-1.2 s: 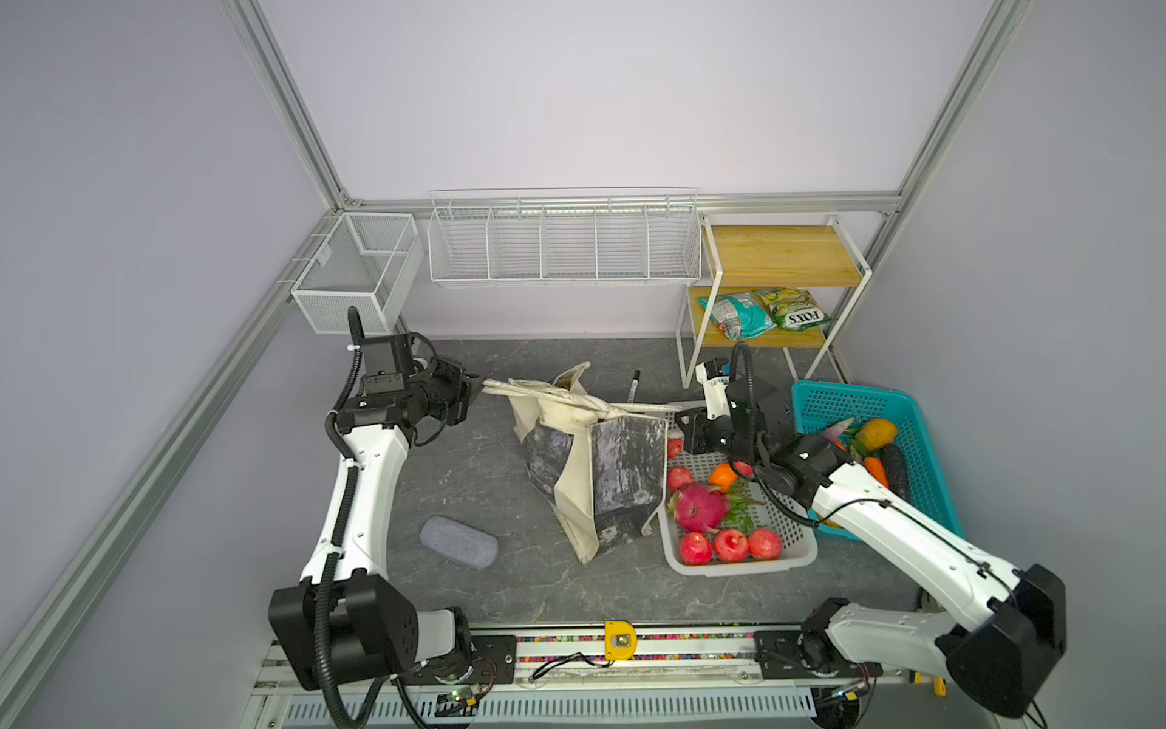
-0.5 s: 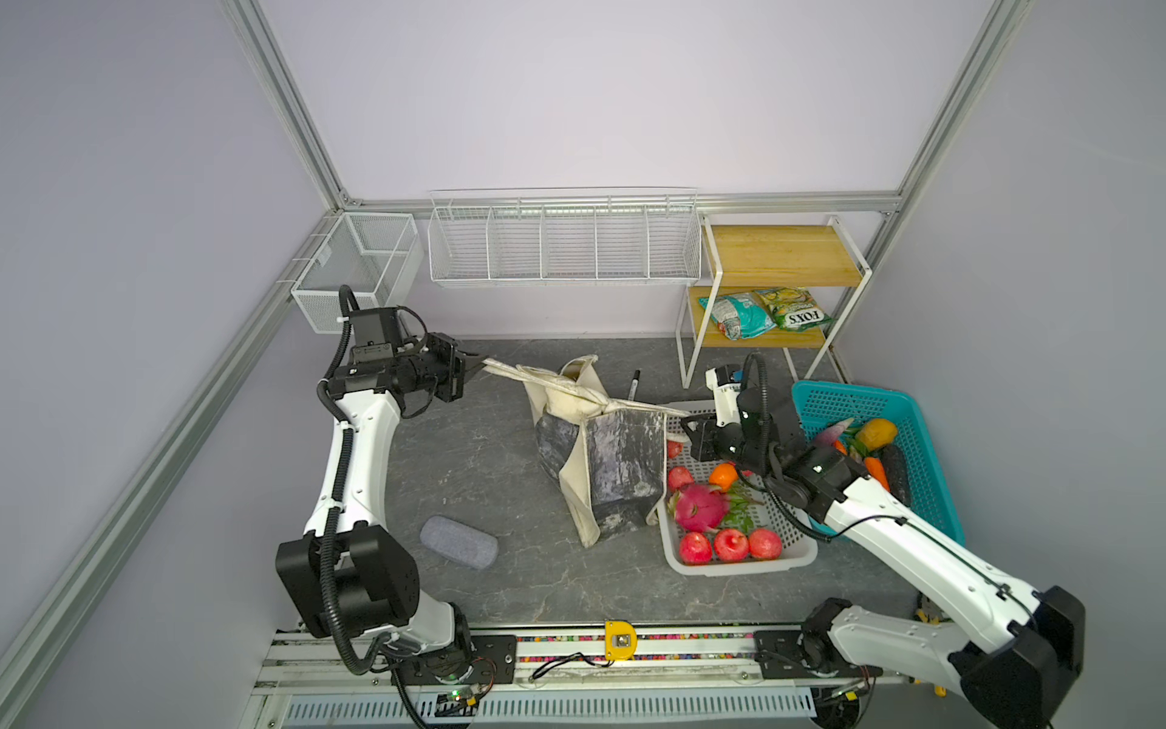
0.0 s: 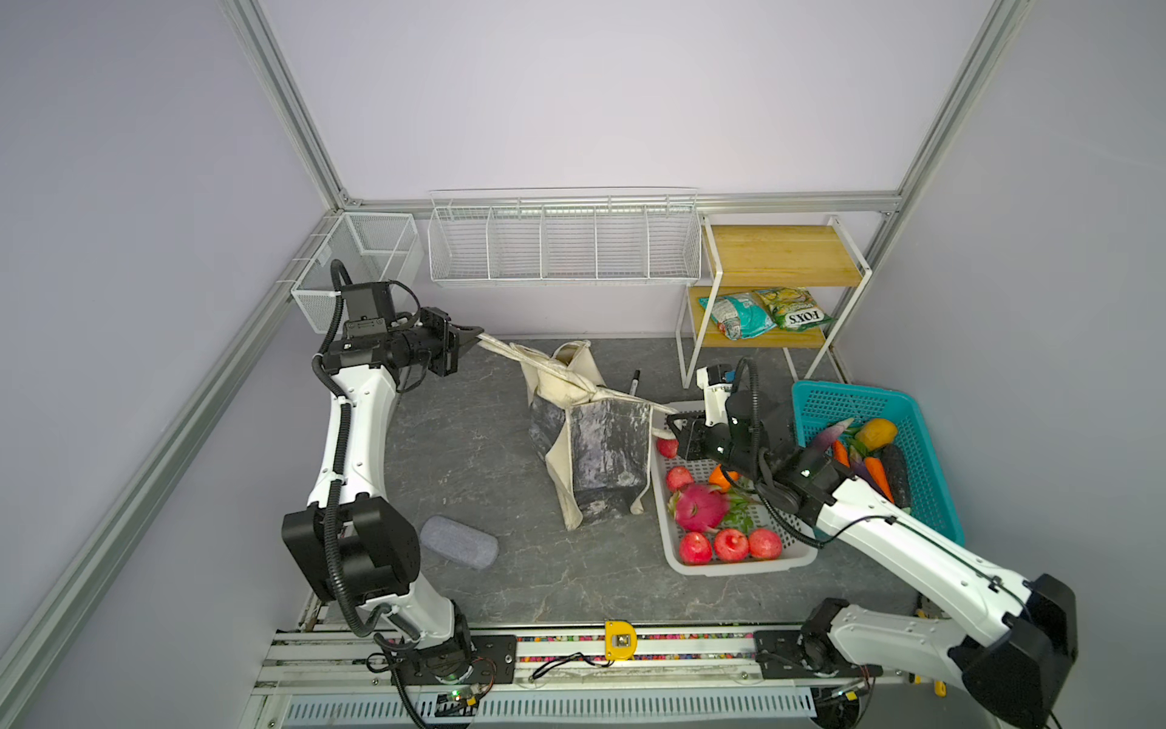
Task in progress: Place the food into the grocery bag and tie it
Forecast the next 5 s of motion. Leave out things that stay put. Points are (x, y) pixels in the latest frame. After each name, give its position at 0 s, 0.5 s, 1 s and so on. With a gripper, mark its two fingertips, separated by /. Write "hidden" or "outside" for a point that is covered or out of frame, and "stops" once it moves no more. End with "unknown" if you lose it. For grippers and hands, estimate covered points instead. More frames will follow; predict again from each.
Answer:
robot's left gripper: (477, 331)/(477, 331) (480, 332)/(480, 332) (487, 327)/(487, 327) (496, 321)/(496, 321) (493, 331)/(493, 330) (494, 345)/(494, 344) (502, 381)/(502, 380) (497, 399)/(506, 379) (476, 387)/(493, 353) (401, 364)/(436, 322) (359, 403)/(405, 365)
robot's right gripper: (672, 419)/(675, 419) (667, 423)/(670, 423) (668, 423)/(670, 423) (670, 422)/(674, 422) (669, 425)/(675, 424) (670, 427)/(673, 426) (670, 426)/(673, 426) (664, 424)/(677, 422) (658, 421)/(693, 413) (699, 390)/(741, 381) (774, 391)/(819, 397)

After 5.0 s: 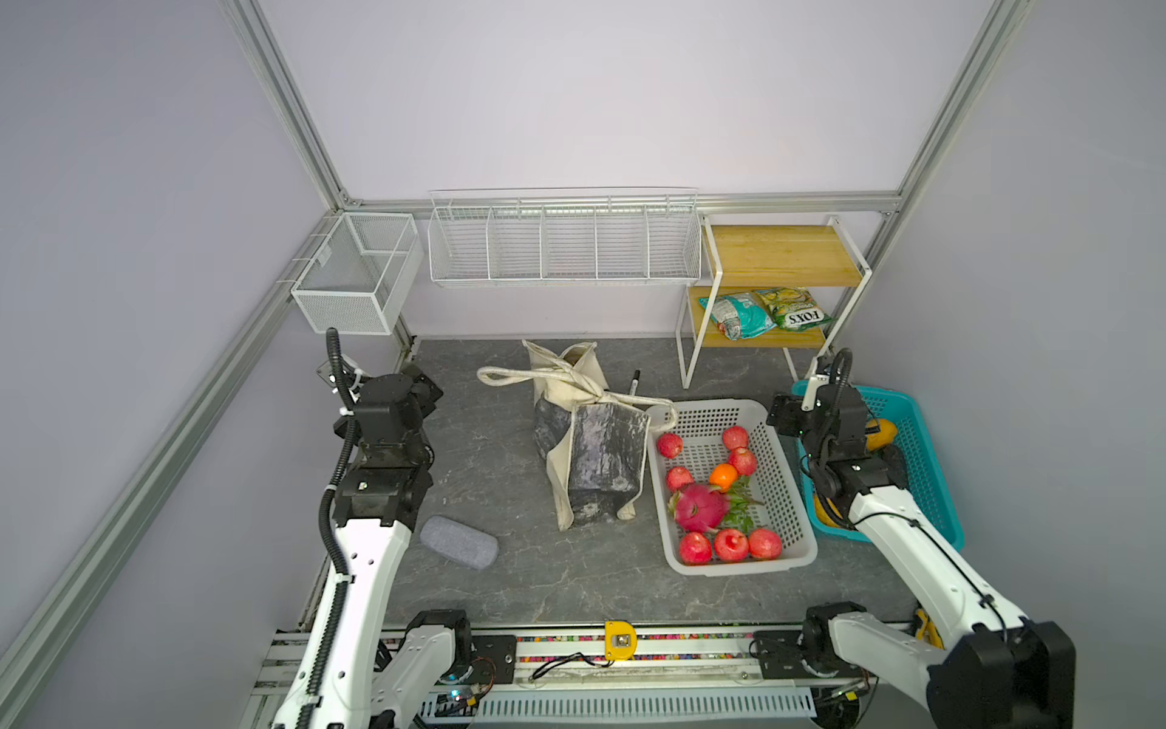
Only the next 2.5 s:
robot's left gripper: (359, 402)/(405, 365) (368, 459)/(416, 429) (395, 469)/(440, 444) (418, 450)/(461, 432) (426, 442)/(469, 427) (430, 438)/(474, 425)
robot's right gripper: (774, 391)/(819, 397) (788, 432)/(830, 442) (779, 413)/(819, 422) (771, 412)/(811, 416) stops

